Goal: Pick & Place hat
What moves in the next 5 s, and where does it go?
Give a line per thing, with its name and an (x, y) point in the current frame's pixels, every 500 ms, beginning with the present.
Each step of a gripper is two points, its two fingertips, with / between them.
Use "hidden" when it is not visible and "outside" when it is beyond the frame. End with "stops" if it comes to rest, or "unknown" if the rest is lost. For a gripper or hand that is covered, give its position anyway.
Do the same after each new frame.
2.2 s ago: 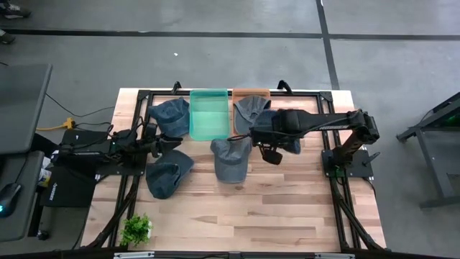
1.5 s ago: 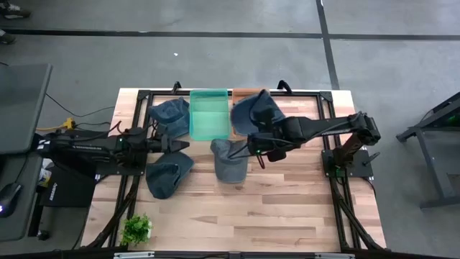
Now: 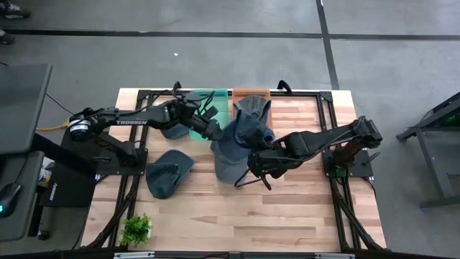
blue denim cap: (246, 137) (242, 139) (242, 139) (241, 138) (242, 135) (242, 126) (241, 117) (230, 108) (218, 99) (212, 97) (208, 99)
robot's left gripper: (228, 141)/(231, 140) (226, 145)/(229, 143) (224, 147)/(225, 147) (224, 147)/(225, 147) (226, 144)/(226, 144) (228, 140)/(228, 140) (227, 130)/(227, 130) (221, 118)/(221, 118) (207, 111)/(207, 111) (198, 109)/(198, 109) (196, 109)/(196, 109)
robot's right gripper: (255, 151)/(255, 150) (254, 150)/(254, 150) (254, 149)/(254, 149) (253, 150)/(251, 148) (256, 154)/(251, 147) (263, 153)/(259, 141) (277, 144)/(278, 131) (296, 128)/(299, 121) (287, 133)/(287, 133) (276, 141)/(276, 141) (270, 145)/(270, 145)

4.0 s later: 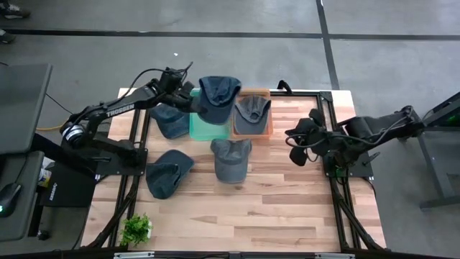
blue denim cap: (218, 99) (212, 97) (208, 99) (208, 104) (208, 109) (208, 112) (210, 116) stops
robot's left gripper: (207, 111)/(207, 111) (198, 109)/(198, 109) (196, 109)/(196, 109) (197, 115)/(197, 115) (198, 118)/(198, 118) (198, 119)/(199, 119) (196, 120)/(203, 119) (195, 118)/(201, 116) (188, 119)/(194, 120) (193, 130)/(198, 133) (194, 148)/(200, 152)
robot's right gripper: (287, 133)/(287, 133) (276, 141)/(276, 141) (270, 145)/(270, 145) (270, 145)/(270, 145) (270, 145)/(270, 145) (270, 146)/(270, 146) (269, 149)/(269, 149) (269, 151)/(269, 151) (269, 154)/(269, 154) (269, 162)/(269, 162) (255, 183)/(255, 183)

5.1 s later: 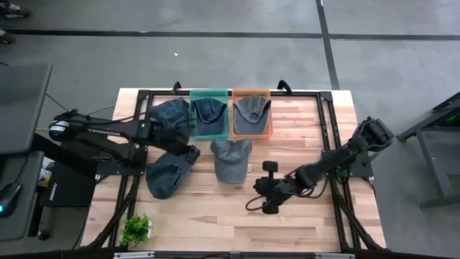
gray cap: (231, 160) (231, 160) (231, 160) (231, 160) (230, 159) (224, 163) (221, 159) (226, 139) (230, 123) (232, 111) (235, 99)
robot's left gripper: (194, 151)/(200, 155) (191, 166)/(197, 170) (190, 170)/(195, 173) (190, 169)/(196, 173) (190, 169)/(196, 173) (190, 169)/(196, 173) (190, 169)/(196, 173) (197, 167)/(202, 171) (205, 156)/(211, 161) (225, 144)/(229, 147) (240, 128)/(240, 128)
robot's right gripper: (254, 187)/(254, 187) (249, 196)/(248, 188) (238, 190)/(238, 178) (235, 183)/(234, 171) (233, 179)/(233, 169) (233, 178)/(233, 177) (235, 164)/(235, 164) (253, 141)/(254, 141) (258, 129)/(258, 129) (263, 113)/(263, 113) (267, 106)/(268, 106)

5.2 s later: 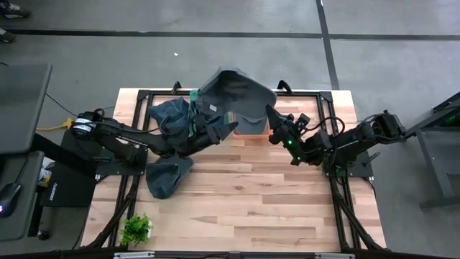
gray cap: (236, 94) (234, 96) (231, 94) (231, 94) (234, 94) (238, 96) (249, 101) (254, 102) stops
robot's left gripper: (237, 123)/(238, 123) (237, 114)/(237, 112) (235, 111)/(236, 110) (236, 110)/(236, 110) (237, 111)/(237, 111) (242, 112)/(242, 112) (245, 119)/(245, 119) (239, 111)/(239, 112) stops
robot's right gripper: (267, 106)/(268, 106) (265, 107)/(265, 107) (263, 105)/(263, 105) (262, 106)/(262, 106) (259, 114)/(260, 112) (264, 128)/(268, 122) (289, 125)/(292, 118) (282, 121)/(287, 112) (259, 115)/(259, 115) (255, 115)/(258, 109) (255, 113)/(259, 103)

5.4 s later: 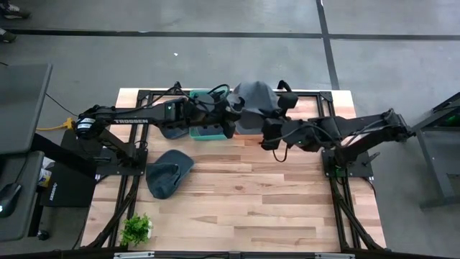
robot's right gripper: (260, 111)/(260, 110) (265, 111)/(265, 110) (261, 114)/(264, 106) (273, 108)/(279, 96) (276, 104)/(284, 93) (286, 112)/(295, 105) (280, 115)/(289, 109) (271, 126)/(279, 120) (271, 124)/(277, 120) (276, 120)/(276, 120) (276, 113)/(277, 113)

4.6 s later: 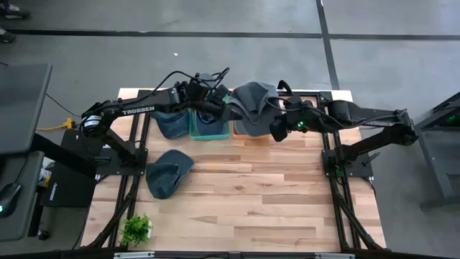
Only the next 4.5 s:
gray cap: (254, 109) (256, 103) (262, 98) (263, 100) (261, 100) (255, 101) (250, 107) (252, 111) stops
robot's left gripper: (242, 118)/(242, 119) (241, 118)/(244, 122) (239, 108)/(243, 113) (220, 99)/(222, 108) (198, 112)/(195, 124) (196, 118)/(192, 127) (196, 116)/(193, 123) stops
robot's right gripper: (277, 118)/(277, 118) (277, 112)/(277, 112) (282, 107)/(282, 107) (277, 111)/(277, 111) (270, 113)/(270, 113) (263, 112)/(263, 112) (260, 114)/(260, 114) (263, 116)/(263, 116) (261, 117)/(263, 118) (258, 117)/(264, 120)

